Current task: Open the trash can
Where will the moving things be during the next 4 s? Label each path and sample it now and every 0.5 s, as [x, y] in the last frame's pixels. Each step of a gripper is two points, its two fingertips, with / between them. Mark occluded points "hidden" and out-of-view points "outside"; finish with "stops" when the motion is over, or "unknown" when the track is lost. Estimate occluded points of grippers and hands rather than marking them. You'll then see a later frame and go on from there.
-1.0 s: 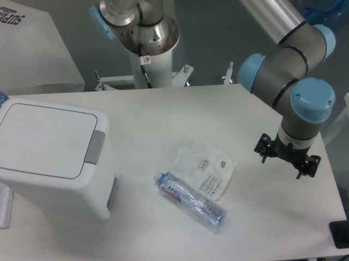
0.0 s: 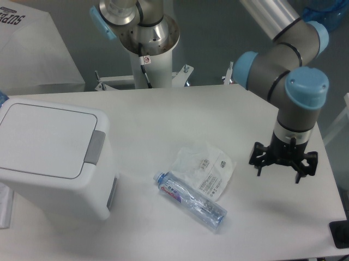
gripper: [301, 179]/[265, 173] [257, 192]/[219, 188] [222, 189]/[183, 184] [195, 165]/[156, 156] [149, 161]/[110, 147] [141, 164]/[102, 149] [142, 166]/[103, 152] [141, 167]/[103, 152] [157, 169]/[116, 155]

